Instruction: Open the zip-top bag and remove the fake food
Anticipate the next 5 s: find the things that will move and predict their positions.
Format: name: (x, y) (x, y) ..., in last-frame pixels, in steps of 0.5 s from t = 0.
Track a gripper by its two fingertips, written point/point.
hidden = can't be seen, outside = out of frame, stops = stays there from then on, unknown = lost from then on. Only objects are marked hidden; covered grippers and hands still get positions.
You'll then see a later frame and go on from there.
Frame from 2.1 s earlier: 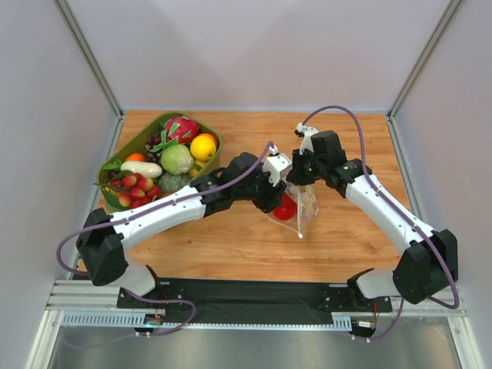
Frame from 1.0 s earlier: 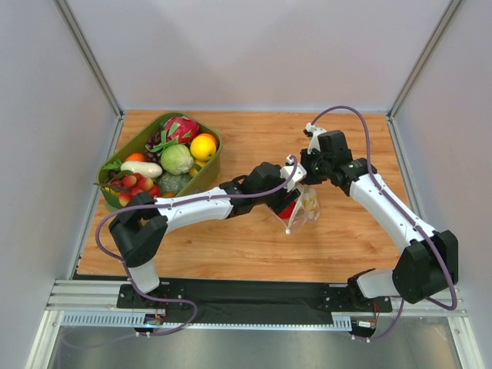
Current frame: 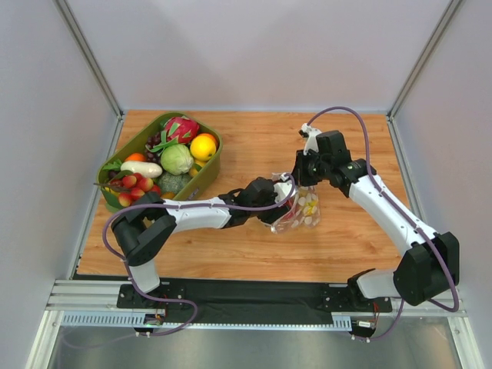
red chili pepper: hidden hidden (288, 199) (281, 194) (255, 185) (206, 166) (188, 170) (184, 176) (180, 179) stops
robot's left gripper: (268, 199)/(278, 215) (274, 204)/(277, 208) (281, 201)/(281, 201) (270, 208)/(270, 208) (235, 200)/(235, 200) (188, 193)/(188, 193) (177, 198)/(177, 198) (175, 202)/(179, 203) (167, 202)/(189, 204) (163, 192)/(188, 193) (161, 175)/(189, 179)

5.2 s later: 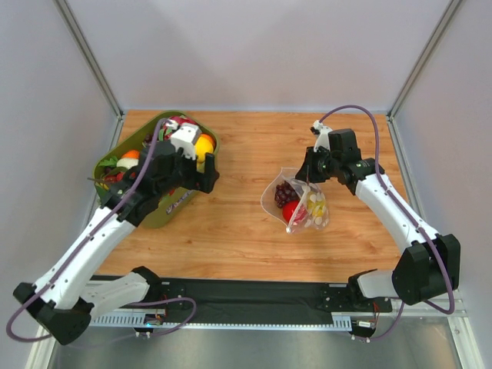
clear dotted zip-top bag: (296, 201) (298, 203) (301, 205) (304, 206) (306, 208) (308, 210) (309, 210) (309, 210) (307, 209) (302, 208) (299, 208)
red tomato: (294, 212) (295, 213) (297, 214) (299, 215) (301, 215) (302, 214) (302, 212) (301, 211) (294, 206) (283, 199) (278, 196)
yellow banana bunch: (314, 205) (315, 206) (317, 207) (319, 208) (322, 209) (323, 210) (323, 209) (322, 210) (318, 214) (312, 220) (309, 221)
dark red grape bunch: (286, 194) (287, 194) (289, 195) (291, 196) hidden hidden hidden hidden hidden (295, 203) (290, 203)
robot's left gripper: (192, 165)/(219, 174) (267, 187)/(286, 203) (282, 195)/(300, 209) (291, 201)/(307, 215) (295, 204)/(310, 216) (294, 208)/(310, 221) (292, 211)/(308, 224) (294, 211)/(306, 221) (286, 204)/(299, 215) (269, 197)/(284, 206) (269, 192)/(283, 201)

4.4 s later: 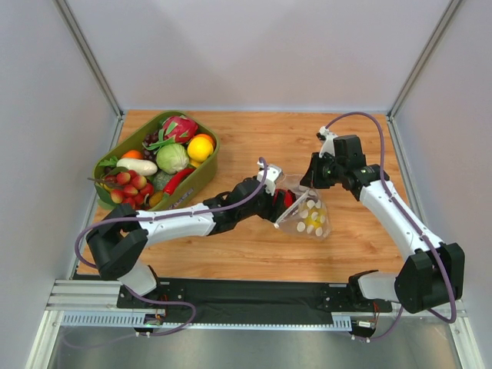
clear dotted zip-top bag: (303, 208) (299, 208) (299, 208) (296, 207) (293, 206) (293, 206) stops
red tomato: (284, 199) (277, 196) (281, 196) (247, 180) (179, 148) (140, 135) (134, 138) stops
dark red grape bunch: (296, 203) (290, 203) stops
robot's left gripper: (271, 199)/(285, 208) (267, 193)/(280, 203) (277, 187)/(291, 197) (246, 184)/(260, 197) (157, 146)/(176, 146) (126, 139)/(144, 134) (122, 138)/(140, 134) (120, 140)/(144, 135) (116, 140)/(142, 134) (157, 123)/(185, 127) (264, 168)/(280, 181)

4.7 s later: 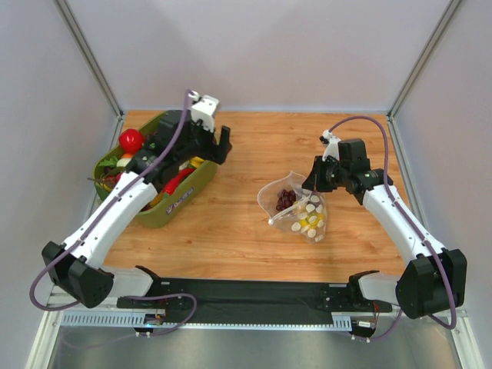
clear dotted zip-top bag: (295, 206) (298, 209) (301, 212) (304, 213) (304, 213) (300, 211) (293, 206) (289, 202) (283, 193) (276, 185) (273, 185)
yellow banana bunch: (311, 221) (311, 222) (312, 223) (312, 224) (311, 221) (307, 211) (301, 204) (298, 196) (293, 189) (289, 184) (288, 184)
dark red grape bunch: (288, 201) (290, 204) (292, 206) (295, 210) (295, 212) (293, 216) (287, 215) (283, 211) (275, 206) (269, 201) (270, 201)
robot's left gripper: (207, 135)/(230, 146) (278, 180)/(293, 193) (294, 194)/(305, 207) (298, 202)/(310, 217) (303, 214)/(306, 218) (304, 217)/(305, 219) (297, 206)/(299, 208) (295, 197)/(297, 199) (290, 189)/(292, 190) (286, 186)/(288, 186) (286, 186)/(288, 186)
robot's right gripper: (303, 185)/(303, 185) (309, 186)/(309, 186) (312, 186)/(312, 186) (312, 187)/(312, 187) (312, 187)/(312, 187) (313, 188)/(313, 188) (314, 188)/(314, 188) (310, 189)/(316, 189) (293, 204)/(309, 197) (286, 210)/(303, 200) (293, 202)/(296, 200)

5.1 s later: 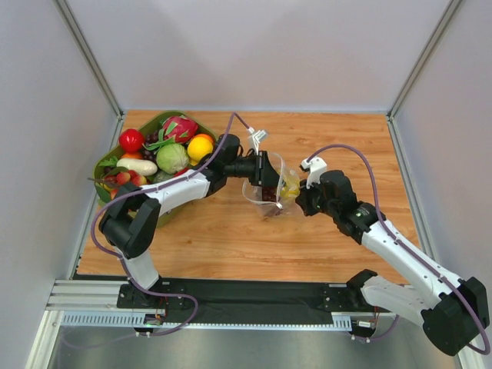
clear dotted zip-top bag: (273, 186) (275, 195) (279, 196) (281, 189) stops
yellow banana bunch: (288, 185) (283, 189) (279, 190) (276, 188) (247, 175) (193, 150) (151, 154) (146, 159) (143, 165) (143, 170) (143, 170)
dark red grape bunch: (271, 201) (274, 204) (276, 204) (276, 195) (277, 189) stops
robot's left gripper: (284, 183)/(285, 183) (276, 184)/(277, 184) (275, 187)/(276, 187) (268, 187)/(267, 188) (248, 187)/(248, 189) (186, 149)/(189, 151) (154, 155)/(158, 155) (150, 157)/(154, 157) (140, 159)/(163, 159) (139, 157)/(163, 158) (192, 147)/(214, 159)
robot's right gripper: (296, 200)/(296, 200) (303, 199)/(303, 199) (308, 199)/(308, 199) (311, 198)/(311, 198) (310, 198)/(310, 198) stops

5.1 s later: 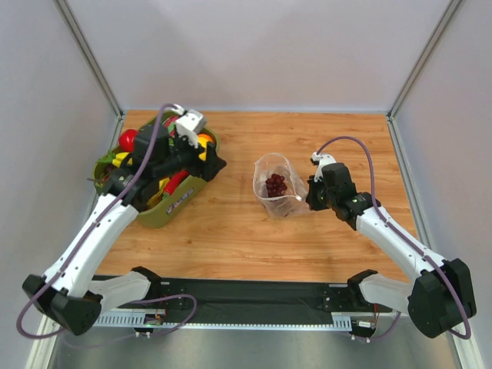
dark red grape bunch: (276, 188) (276, 189) (278, 194) (280, 201) (280, 202) (281, 201) (279, 196) (276, 194) (267, 183) (244, 157) (186, 115)
robot's left gripper: (206, 150)/(226, 162) (263, 173)/(274, 182) (278, 182)/(288, 191) (275, 196)/(286, 210) (273, 201)/(283, 213) (278, 205)/(278, 205) (277, 195)/(277, 195) (277, 191)/(277, 191) (266, 185)/(266, 185) (242, 149)/(242, 149) (172, 94)/(172, 94)

